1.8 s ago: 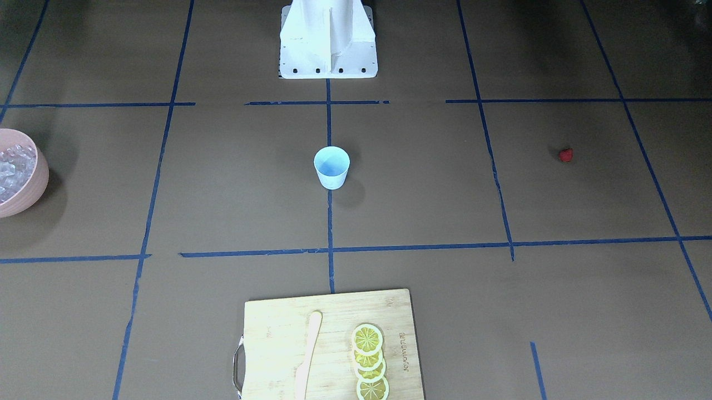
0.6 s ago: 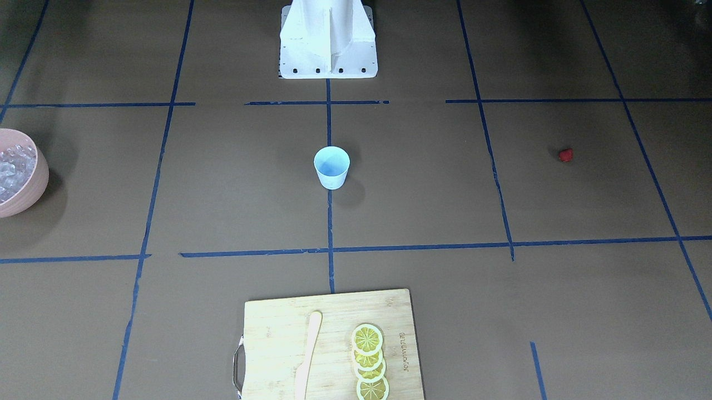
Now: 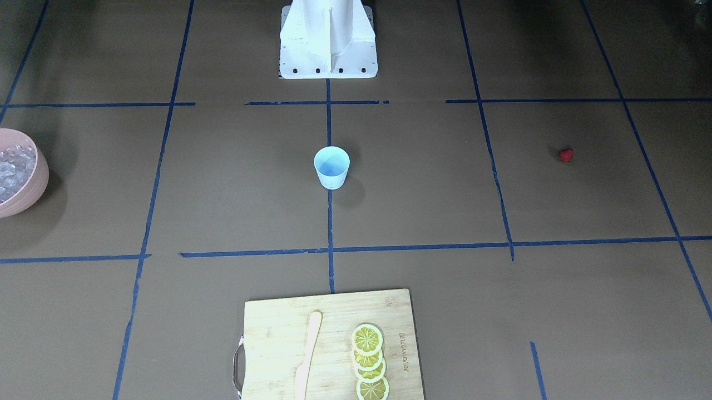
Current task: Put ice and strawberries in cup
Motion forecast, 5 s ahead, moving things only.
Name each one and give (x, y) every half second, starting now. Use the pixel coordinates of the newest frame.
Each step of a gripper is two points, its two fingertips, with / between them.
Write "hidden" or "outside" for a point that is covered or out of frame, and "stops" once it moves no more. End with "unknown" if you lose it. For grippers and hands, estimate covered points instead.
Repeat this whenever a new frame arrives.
clear ice cube: (21, 171) (21, 171) (21, 171) (21, 171) (21, 171) (21, 171) (21, 171) (21, 171) (21, 171) (19, 164) (17, 153)
left gripper: outside outside outside outside (21, 159)/(4, 153) (24, 164)/(8, 159) (25, 167)/(10, 163) (24, 169)/(13, 165) (24, 171)/(15, 168) (22, 164)/(14, 161) (21, 150)/(12, 148)

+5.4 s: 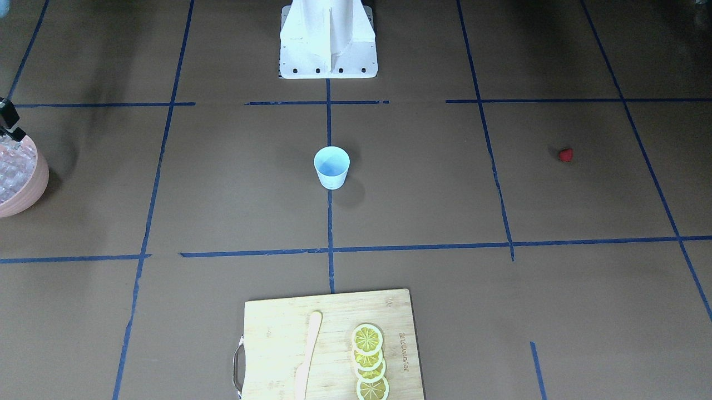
clear ice cube: (14, 143) (61, 127) (220, 125) (288, 135) (325, 150) (332, 166) stops
left gripper: (20, 139)/(10, 137) (70, 123)/(59, 121) (227, 120)/(216, 118) (294, 132)/(284, 129) (332, 147)/(321, 144) (342, 150)/(320, 143) (283, 150)/(257, 142) (137, 147)/(109, 142) outside outside outside

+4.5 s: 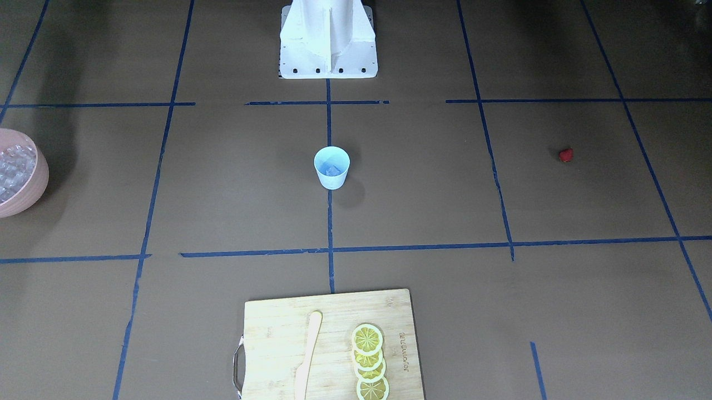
left gripper: outside outside outside outside outside outside outside (6, 137)/(4, 134) (122, 138)/(116, 134) (238, 139)/(228, 134) (302, 143)/(288, 136)

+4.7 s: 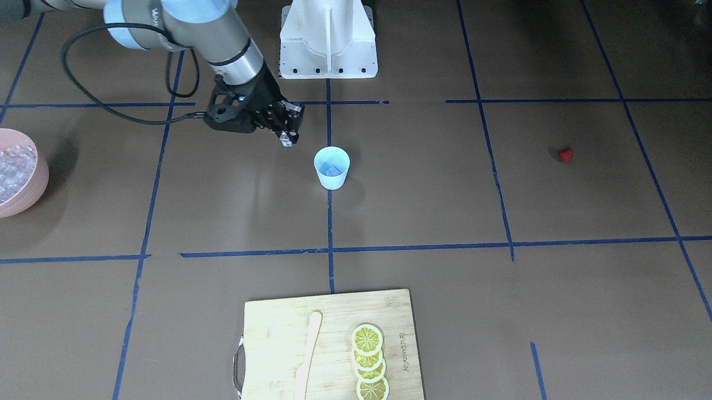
clear ice cube: (286, 139) (304, 150) (322, 162) (336, 171) stops
left gripper: (294, 140)/(281, 133) (310, 146)/(293, 139) (327, 151)/(305, 145) (324, 155)/(297, 149) (248, 151)/(221, 146) (155, 152)/(131, 148) (58, 155)/(38, 151) (15, 160)/(0, 156) (11, 168)/(0, 163) (7, 174)/(0, 169) outside

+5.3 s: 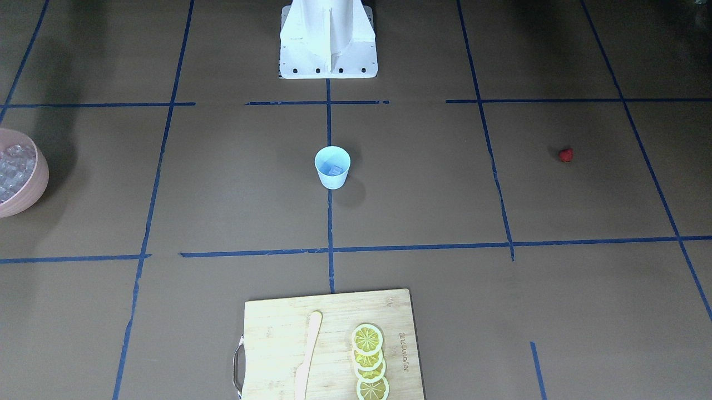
clear ice cube: hidden hidden (117, 153) (184, 157) (271, 163) (334, 167) stops
red strawberry: (565, 154) (565, 154) (565, 154) (565, 154) (565, 154) (565, 154) (565, 154) (565, 154) (565, 154) (565, 154) (550, 152)
left gripper: outside outside (127, 150)/(112, 147) (193, 154)/(178, 151) (279, 160)/(264, 157) (344, 162)/(323, 158) (333, 151)/(295, 143) (227, 127)/(188, 120) (186, 119)/(146, 113) (166, 116)/(126, 111) (147, 113)/(107, 110)
right gripper: outside outside outside outside outside (681, 59)/(708, 66) (647, 81)/(687, 88) (602, 120)/(642, 123) (580, 138)/(616, 139) (565, 148)/(596, 149) (540, 153)/(565, 154)

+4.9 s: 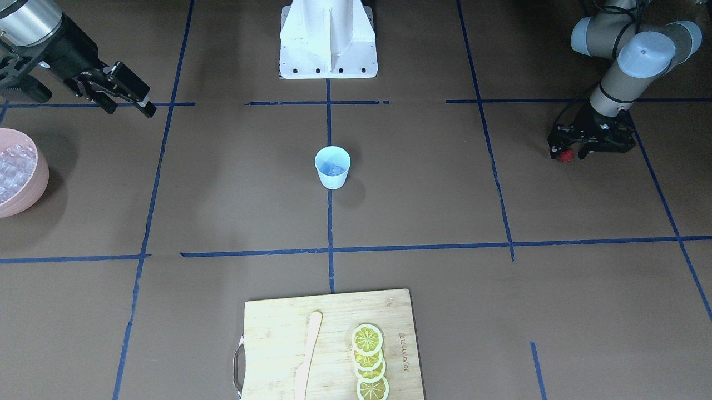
red strawberry: (565, 154) (506, 144) (446, 134) (390, 128) (348, 138) (329, 148) (329, 158) (329, 168) stops
left gripper: (151, 113)/(111, 110) (133, 113)/(93, 110) (115, 113)/(75, 109) (98, 112)/(58, 109) (90, 111)/(50, 107) (83, 111)/(43, 106) (77, 110)/(36, 106) (70, 110)/(29, 106) outside outside outside
right gripper: (554, 156)/(581, 157) (496, 146)/(518, 146) (437, 136)/(456, 135) (383, 130)/(398, 129) (342, 140)/(356, 138) (325, 143)/(343, 141) (329, 140)/(355, 138) (337, 135)/(371, 134) (468, 100)/(502, 103) outside outside

